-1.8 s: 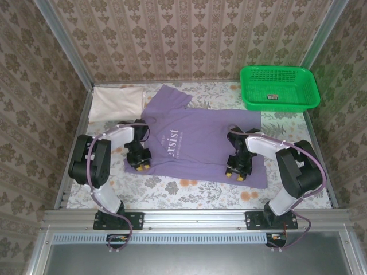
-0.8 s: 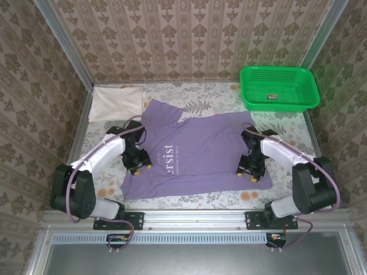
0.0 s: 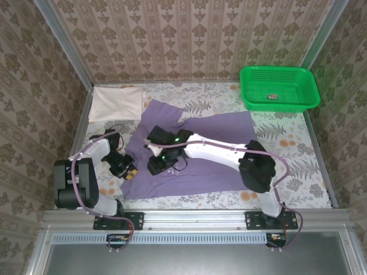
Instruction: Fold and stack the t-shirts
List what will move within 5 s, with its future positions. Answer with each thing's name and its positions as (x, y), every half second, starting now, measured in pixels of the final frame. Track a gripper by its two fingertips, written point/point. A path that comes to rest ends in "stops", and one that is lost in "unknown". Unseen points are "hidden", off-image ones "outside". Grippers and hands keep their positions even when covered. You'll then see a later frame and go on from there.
robot's left gripper: (132, 177)/(135, 174) (133, 176)/(136, 174) (133, 176)/(135, 173) (133, 176)/(135, 174) (132, 177)/(134, 175) (131, 177)/(133, 175) (130, 177)/(132, 175) (127, 168)/(129, 166) (145, 163)/(148, 162) (141, 178)/(145, 177) (133, 179)/(138, 177)
robot's right gripper: (153, 171)/(159, 168) (146, 184)/(152, 179) (152, 185)/(156, 181) (155, 179)/(155, 179) (160, 165)/(161, 165) (169, 160)/(169, 160) (174, 157)/(174, 157) (185, 144)/(189, 144) (213, 155)/(219, 157) (229, 183)/(234, 186) (225, 188)/(233, 191)

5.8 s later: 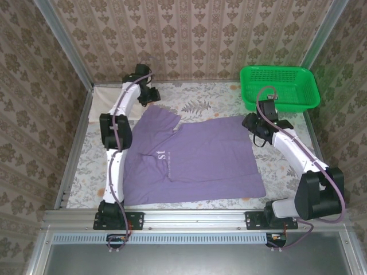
purple t-shirt: (186, 159) (186, 159) (186, 159) (186, 159) (186, 160) (187, 161) (187, 162) (189, 165) (192, 167) stops
robot's left gripper: (150, 102)/(157, 100) (150, 104)/(156, 103) (150, 105)/(153, 105) (156, 107)/(156, 107) (160, 102)/(160, 102) (157, 109)/(157, 109) (154, 120)/(154, 120) (134, 142)/(134, 142) (129, 152)/(129, 152) stops
robot's right gripper: (247, 122)/(256, 128) (247, 122)/(256, 128) (246, 125)/(254, 130) (248, 121)/(254, 124) (242, 115)/(247, 118) (240, 114)/(245, 117) (241, 111)/(247, 115) (239, 116)/(246, 120) (236, 112)/(243, 117) (238, 115)/(243, 119) (241, 120)/(241, 120)

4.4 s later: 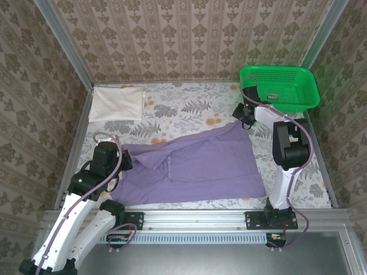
purple t-shirt: (194, 169) (194, 169) (189, 165) (185, 160) (185, 159) (185, 157) (186, 161) (189, 166) (190, 170) stops
robot's left gripper: (127, 155)/(127, 155) (127, 154)/(127, 154) (128, 117)/(128, 117) (137, 97)/(137, 97) (133, 94)/(133, 94) (128, 94)/(128, 94) (129, 104)/(129, 104) (130, 135)/(130, 135) (112, 163)/(122, 153) (117, 159)/(129, 152) (123, 146)/(131, 142)
robot's right gripper: (237, 115)/(244, 119) (241, 119)/(241, 120) (244, 116)/(244, 116) (247, 117)/(247, 117) (250, 114)/(250, 115) (246, 113)/(246, 113) (243, 115)/(244, 116) (246, 127)/(246, 127) (251, 140)/(257, 144) (239, 138)/(243, 140) (239, 135)/(243, 137)

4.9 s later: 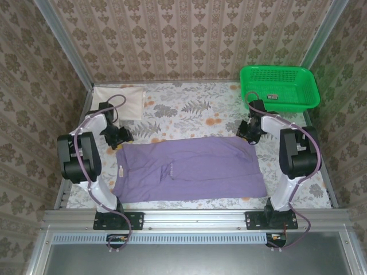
purple t-shirt: (190, 170) (190, 169) (192, 168) (191, 167) (189, 166) (189, 164) (195, 161) (214, 154) (215, 153) (217, 151) (220, 148)
robot's left gripper: (122, 147)/(130, 143) (121, 143)/(121, 143) (113, 134)/(117, 132) (143, 151)/(146, 150) (137, 151)/(142, 150) (138, 140)/(147, 137) (158, 137)/(166, 133) (199, 112)/(208, 109) (185, 101)/(195, 98) (176, 120)/(185, 119) (196, 100)/(203, 97)
robot's right gripper: (239, 136)/(243, 138) (243, 136)/(246, 138) (242, 130)/(248, 134) (241, 147)/(245, 150) (250, 148)/(256, 153) (243, 144)/(248, 147) (228, 153)/(233, 155) (237, 152)/(243, 154) (228, 162)/(233, 164) (213, 167)/(218, 168) (207, 163)/(211, 165)

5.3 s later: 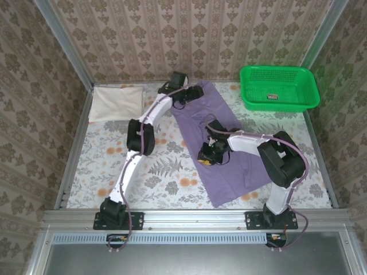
purple t-shirt: (222, 146) (196, 147) (189, 148) (189, 148) (189, 148) (189, 148) (190, 148) (191, 148) (192, 135) (192, 126) (192, 123)
robot's left gripper: (191, 98)/(201, 94) (142, 100)/(157, 94) (136, 142)/(148, 136) (144, 188)/(153, 183) (149, 198)/(156, 194) (149, 200)/(155, 197) (154, 196)/(154, 196) (156, 197)/(156, 197) (165, 158)/(165, 158) (166, 127)/(166, 127) (166, 124)/(166, 124)
robot's right gripper: (199, 161)/(203, 163) (168, 157)/(173, 161) (172, 145)/(182, 149) (219, 180)/(227, 183) (217, 195)/(224, 198) (217, 200)/(223, 202) (219, 198)/(219, 198) (223, 201)/(223, 201) (222, 165)/(223, 166) (220, 131)/(220, 131) (220, 123)/(221, 124)

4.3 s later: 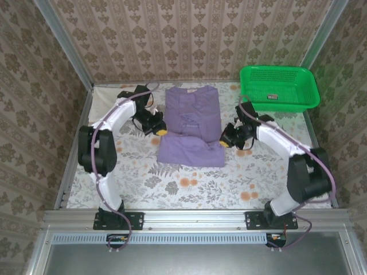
purple t-shirt: (192, 128) (192, 124) (193, 121) (192, 121) (191, 123) (190, 130) (189, 139) (187, 138) (185, 137) stops
robot's left gripper: (166, 134)/(166, 134) (167, 126)/(167, 126) (165, 120)/(165, 120) (154, 119)/(160, 113) (175, 138)/(180, 136) (164, 164)/(169, 163) (165, 137)/(170, 135) (164, 139)/(168, 138) (157, 129)/(165, 126) (157, 138)/(164, 136) (155, 141)/(161, 139)
robot's right gripper: (221, 143)/(221, 143) (220, 127)/(220, 127) (219, 120)/(219, 120) (227, 118)/(231, 125) (212, 142)/(212, 142) (211, 161)/(212, 162) (206, 145)/(208, 147) (214, 133)/(216, 134) (213, 130)/(218, 133) (207, 135)/(212, 137) (214, 137)/(215, 138)

